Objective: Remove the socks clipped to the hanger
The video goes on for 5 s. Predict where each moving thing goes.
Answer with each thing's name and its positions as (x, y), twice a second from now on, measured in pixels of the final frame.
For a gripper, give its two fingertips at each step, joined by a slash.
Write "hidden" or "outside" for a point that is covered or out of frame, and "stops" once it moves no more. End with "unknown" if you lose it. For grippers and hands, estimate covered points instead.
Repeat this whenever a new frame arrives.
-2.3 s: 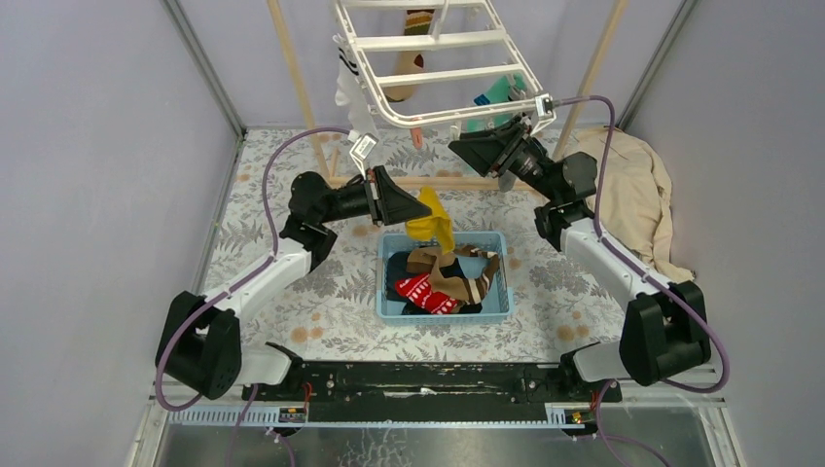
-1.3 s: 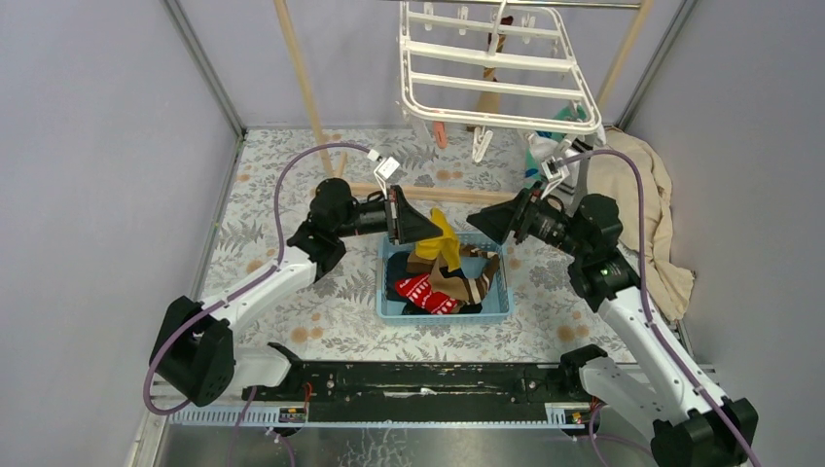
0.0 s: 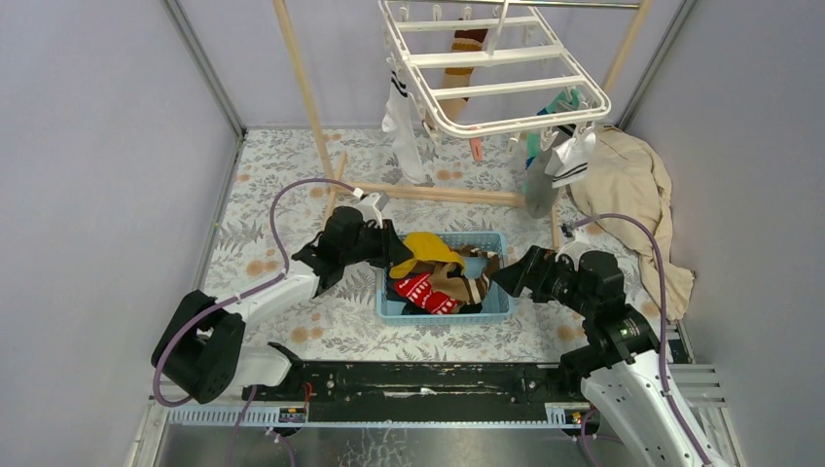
white sock with black stripes: (571, 157) (568, 155) (566, 155) (572, 152) (570, 152) (566, 153) (562, 155) (552, 158) (536, 166) (522, 176) (521, 177)
grey sock with black stripes: (543, 174) (569, 171) (553, 174) (559, 171) (551, 173) (558, 169) (565, 166) (570, 163) (555, 183) (546, 196) (540, 200)
robot's left gripper: (409, 252)/(414, 253) (401, 250)/(425, 255) (407, 243)/(434, 251) (403, 249)/(430, 258) (403, 252)/(430, 263) (409, 254)/(437, 265) (428, 245)/(456, 257) (470, 203)/(498, 223) (478, 180)/(504, 207) stops
robot's right gripper: (492, 274)/(516, 277) (498, 252)/(525, 259) (538, 212)/(566, 228) (549, 191)/(570, 203) (548, 170)/(563, 178) (551, 164)/(553, 165) (547, 173)/(549, 173) (540, 180)/(541, 180) (513, 190)/(513, 190) (509, 200)/(509, 199) (508, 203)/(508, 203)

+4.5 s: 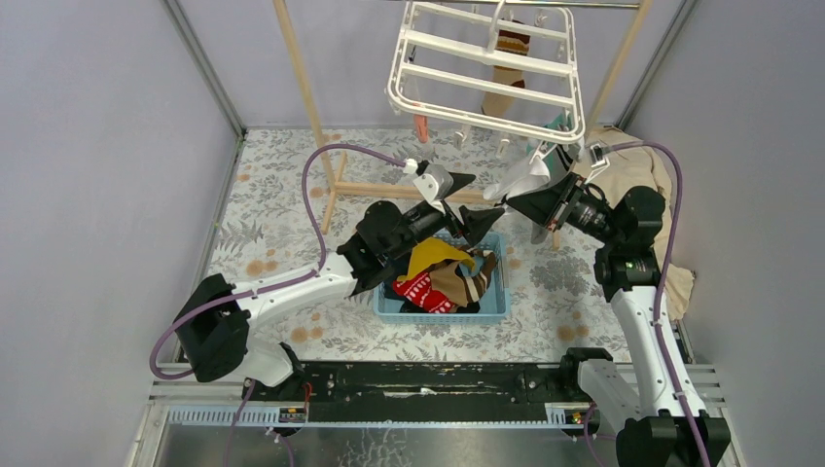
white sock with black stripes: (522, 175) (521, 177) (532, 171) (550, 165) (563, 159) (577, 146) (577, 139) (575, 144) (567, 154) (546, 165) (532, 169)
grey sock with black stripes: (547, 196) (540, 200) (542, 197) (552, 187) (560, 178) (562, 171) (564, 168) (569, 164) (565, 166) (560, 178) (554, 188)
robot's left gripper: (475, 176)/(503, 205) (478, 179)/(501, 203) (487, 181)/(495, 189) (481, 177)/(502, 197) (467, 183)/(490, 205) (452, 189)/(475, 211) (444, 195)/(465, 216) (441, 203)/(461, 223) (465, 192)/(489, 215) (469, 152)/(491, 174) (482, 159)/(498, 183)
robot's right gripper: (509, 199)/(509, 199) (508, 203)/(508, 203) (504, 206)/(505, 206) (511, 200)/(520, 201) (532, 202)/(562, 212) (543, 175)/(576, 186) (547, 146)/(579, 154) (559, 147)/(559, 147) (539, 174)/(539, 174) (516, 191)/(516, 191) (506, 198)/(506, 198)

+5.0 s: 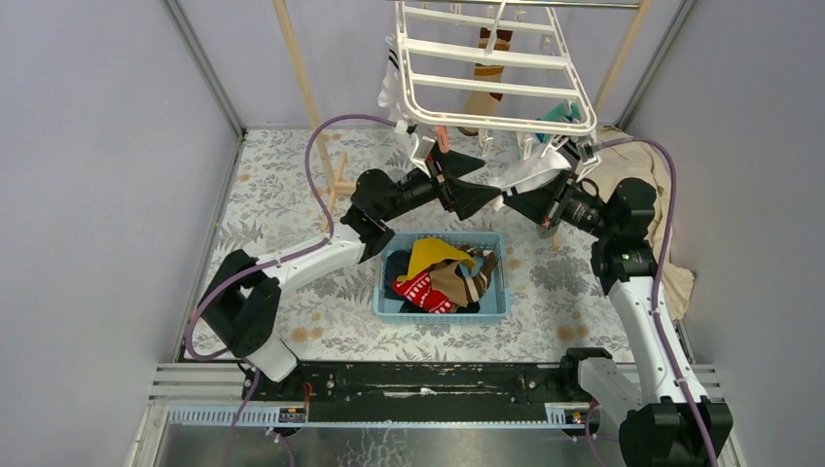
white sock with black stripes: (532, 169) (529, 168) (526, 172) (526, 170) (521, 174) stops
grey sock with black stripes: (554, 188) (555, 185) (555, 187) (553, 185) (549, 188) (545, 195) (548, 191) (539, 193) (535, 193) (540, 195) (526, 196)
robot's left gripper: (482, 159)/(498, 182) (483, 175)/(495, 197) (471, 161)/(469, 170) (486, 174)/(477, 181) (495, 181)/(490, 186) stops
robot's right gripper: (506, 198)/(506, 198) (502, 195)/(502, 195) (500, 200)/(500, 200) (498, 201)/(498, 201) (492, 202)/(492, 202) (489, 204)/(489, 204) (490, 202)/(494, 202) (513, 199)/(540, 204) (543, 195)/(566, 200) (547, 164)/(564, 173) (557, 144)/(575, 152)

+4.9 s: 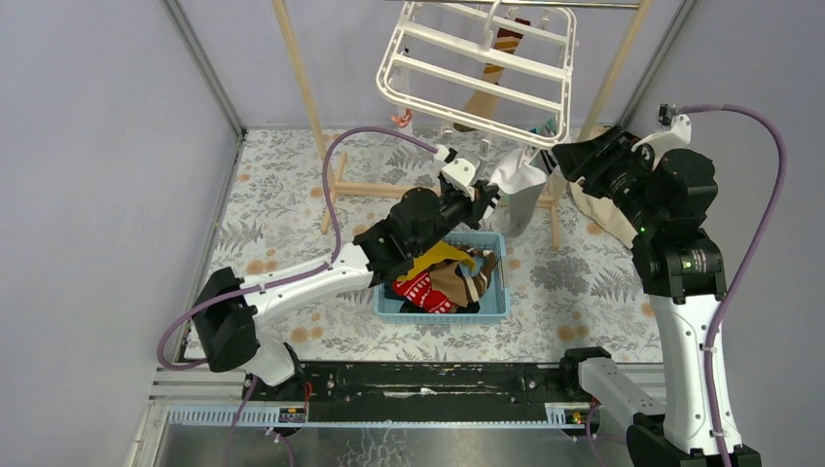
white sock with black stripes: (514, 174) (522, 171) (529, 168) (534, 166) (538, 164) (540, 162) (539, 161) (539, 163) (540, 163) (540, 173) (521, 190)
grey sock with black stripes: (525, 196) (531, 194) (538, 193) (546, 192) (553, 191) (556, 187) (554, 182) (556, 182) (555, 177) (551, 172) (547, 176)
robot's left gripper: (493, 183)/(495, 185) (492, 181)/(494, 182) (518, 175)/(520, 176) (528, 175)/(530, 177) (528, 178)/(530, 180) (527, 179)/(529, 180) (529, 178)/(531, 179) (526, 180)/(528, 182) (525, 180)/(527, 182) (517, 186)/(519, 188) (496, 201)/(498, 202)
robot's right gripper: (556, 146)/(573, 154) (572, 72)/(596, 73) (556, 137)/(578, 138) (561, 158)/(581, 160) (564, 146)/(584, 148) (558, 134)/(579, 138) (544, 134)/(566, 137) (551, 132)/(573, 136) (552, 131)/(568, 134) (559, 127)/(560, 127) (542, 134)/(559, 137)

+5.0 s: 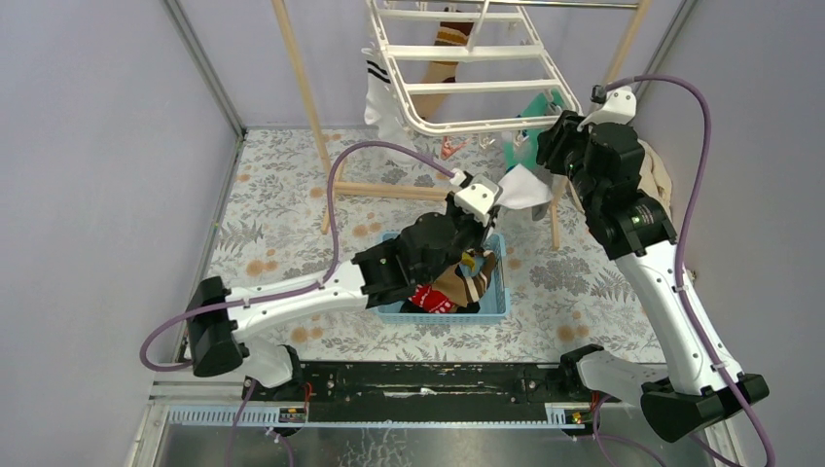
white sock with black stripes: (520, 191) (487, 231) (471, 260) (462, 281) (455, 285) (453, 289) stops
grey sock with black stripes: (547, 177) (559, 172) (550, 168) (559, 163) (553, 164) (559, 159) (559, 159) (557, 160) (555, 162) (553, 164) (557, 170)
white clip hanger: (469, 63) (486, 63) stops
robot's left gripper: (494, 203)/(497, 205) (468, 243)/(470, 245) (447, 277)/(449, 279) (433, 273)/(462, 294) (437, 250)/(462, 263) (425, 266)/(443, 273) (423, 260)/(448, 271) (420, 235)/(455, 248) (412, 238)/(446, 252) stops
robot's right gripper: (541, 135)/(559, 138) (525, 156)/(563, 162) (511, 201)/(546, 203) (501, 231)/(532, 229) (495, 245)/(521, 242) (494, 248)/(519, 244) (494, 251)/(521, 248) (517, 227)/(548, 234) (548, 193)/(570, 206) (540, 173)/(564, 184) (548, 168)/(577, 178)

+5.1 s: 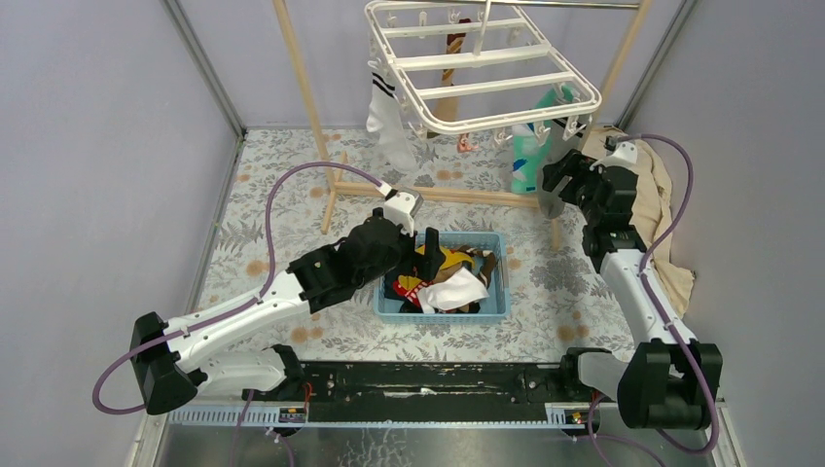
grey sock with black stripes: (558, 172) (546, 164) (544, 172) (541, 181) (537, 188) (534, 191) (534, 192) (533, 192) (531, 191) (523, 188) (505, 180)
robot's left gripper: (411, 243)/(445, 257) (413, 249)/(446, 264) (420, 251)/(454, 267) (459, 228)/(489, 246) (486, 210)/(511, 227) (493, 209)/(512, 224) (513, 201)/(519, 206) (521, 205)/(521, 205) (515, 206)/(515, 206) (511, 200)/(511, 200) (489, 182)/(489, 182)
robot's right gripper: (546, 167)/(575, 177) (543, 166)/(546, 167) (545, 170)/(545, 170) (539, 189)/(539, 189) (532, 196)/(532, 196) (525, 197)/(525, 197) (523, 199)/(523, 199) (524, 202)/(526, 203) (531, 199)/(543, 202) (554, 174)/(582, 178) (563, 147)/(587, 149)

